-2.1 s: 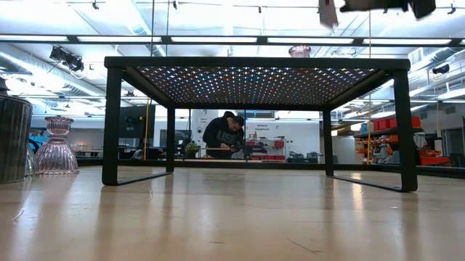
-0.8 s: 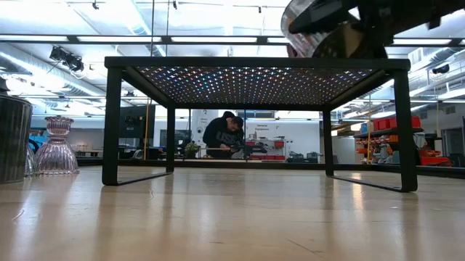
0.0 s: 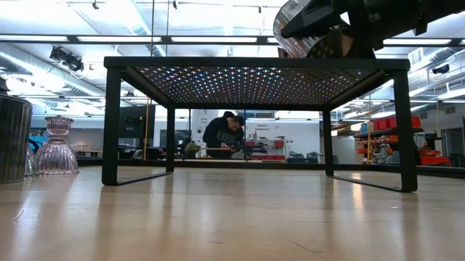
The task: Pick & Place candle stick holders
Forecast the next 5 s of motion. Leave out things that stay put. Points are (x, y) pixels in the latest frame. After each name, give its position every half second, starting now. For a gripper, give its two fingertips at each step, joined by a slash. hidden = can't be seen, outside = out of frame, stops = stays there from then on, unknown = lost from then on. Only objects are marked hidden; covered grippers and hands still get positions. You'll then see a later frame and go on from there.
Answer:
ribbed silver cup candle holder: (314, 33) (313, 33) (312, 33) (312, 33) (311, 32) (309, 31) (306, 30) (304, 30) (306, 33) (311, 37) (309, 36)
robot's right gripper: (282, 38)/(300, 70) (281, 35)/(300, 71) (281, 36)/(300, 71) (281, 36)/(300, 72) (280, 33)/(299, 72) (280, 33)/(297, 72) (277, 37)/(294, 75) (275, 37)/(292, 72) (275, 37)/(295, 73) (278, 44)/(300, 79) (276, 39)/(298, 74)

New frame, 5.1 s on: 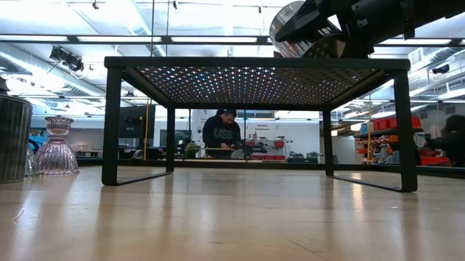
ribbed silver cup candle holder: (309, 36) (299, 43) (292, 43) stops
robot's left gripper: outside outside outside outside outside (231, 18)/outside (238, 45)/(255, 3) (240, 43)/(257, 2) (240, 44)/(258, 3) (238, 48)/(262, 11) (248, 46)/(276, 4)
robot's right gripper: (276, 38)/(298, 73) (275, 24)/(291, 63) (273, 15)/(289, 58) (272, 7)/(287, 50) outside/(290, 32) outside outside outside outside outside outside

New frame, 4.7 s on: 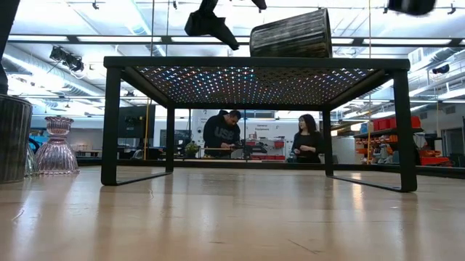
ribbed silver cup candle holder: (292, 40) (292, 40) (292, 40) (294, 40) (299, 39) (301, 38) (291, 47) (280, 58) stops
robot's left gripper: (237, 48)/(263, 10) (250, 57)/(279, 15) (255, 52)/(284, 7) (266, 42)/outside (276, 28)/outside outside outside outside (225, 41)/(251, 4) (227, 49)/(252, 16) (231, 57)/(258, 24)
robot's right gripper: outside outside outside/(344, 23) outside/(332, 36) (326, 23)/(331, 42) (320, 38)/(326, 53) (313, 43)/(318, 58) (310, 36)/(315, 53) (315, 20)/(320, 38) (311, 5)/(315, 21) (303, 19)/(308, 34)

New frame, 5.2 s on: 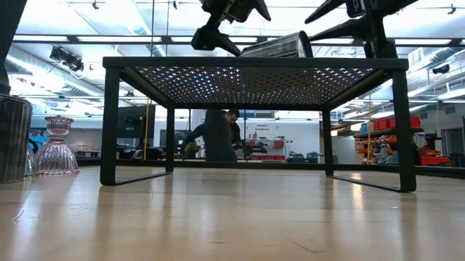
ribbed silver cup candle holder: (278, 57) (280, 57) (287, 57) (291, 58) (290, 52) (285, 57) (280, 65) (280, 65) (280, 65) (280, 65) (281, 59)
robot's left gripper: (242, 56)/(268, 20) (247, 59)/(275, 21) (263, 58)/(291, 14) (270, 53)/(296, 7) (289, 19)/outside outside (277, 6)/outside (230, 55)/(249, 32) (243, 73)/(262, 49) (257, 67)/(274, 37) (268, 54)/(284, 19)
robot's right gripper: (305, 23)/(309, 37) (306, 29)/(312, 42) (308, 33)/(313, 47) (308, 37)/(314, 51) (310, 45)/(317, 58) (298, 38)/(303, 52) (301, 35)/(307, 49) (292, 18)/(296, 33) (288, 25)/(292, 39) (288, 35)/(293, 48) (289, 37)/(294, 51)

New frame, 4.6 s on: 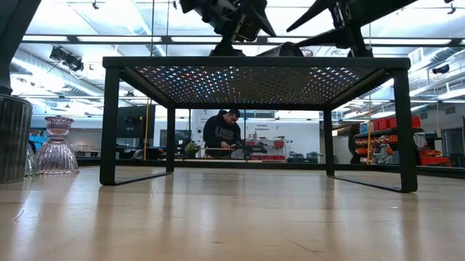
ribbed silver cup candle holder: (280, 65) (281, 58) (284, 44) (284, 39) (281, 47) stops
black perforated metal shelf: (256, 102) (256, 102) (252, 102) (237, 101) (221, 100) stops
robot's left gripper: (258, 66)/(275, 36) (275, 46)/(291, 10) (292, 13)/outside (304, 3)/outside outside outside outside outside (212, 2)/outside (166, 15)/outside (128, 79)/(141, 64)
robot's right gripper: (287, 32)/(292, 45) (290, 38)/(295, 51) (297, 54)/(304, 67) (272, 40)/(277, 56) (280, 20)/(285, 39) outside outside (321, 23)/(325, 34) (308, 49)/(313, 58) (291, 68)/(296, 76) (286, 49)/(289, 58)

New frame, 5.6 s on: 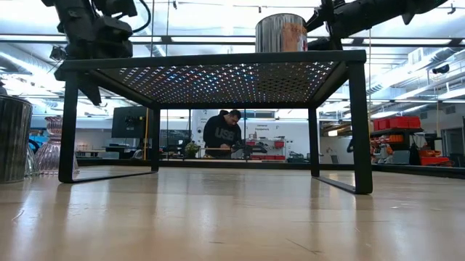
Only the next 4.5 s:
ribbed silver cup candle holder: (281, 47) (286, 46) (300, 46) stops
black perforated metal shelf: (221, 100) (227, 99) (246, 99) (250, 99) stops
pink glass candlestick holder: (57, 148) (57, 148) (57, 148) (57, 148) (57, 148) (57, 148) (57, 148) (61, 148) (65, 148) (66, 148)
robot's left gripper: (99, 105)/(116, 91) (97, 118)/(115, 107) (103, 117)/(124, 99) (80, 120)/(101, 110) (83, 111)/(106, 98) (53, 87)/(78, 87) (58, 96)/(78, 101) (43, 122)/(65, 126) (54, 125)/(74, 127) (60, 125)/(69, 126)
robot's right gripper: (289, 40)/(292, 49) (292, 23)/(294, 31) (292, 22)/(293, 27) (292, 19)/(293, 25) (292, 20)/(293, 25) (293, 22)/(294, 27) (293, 17)/(293, 22) (294, 10)/(294, 16) stops

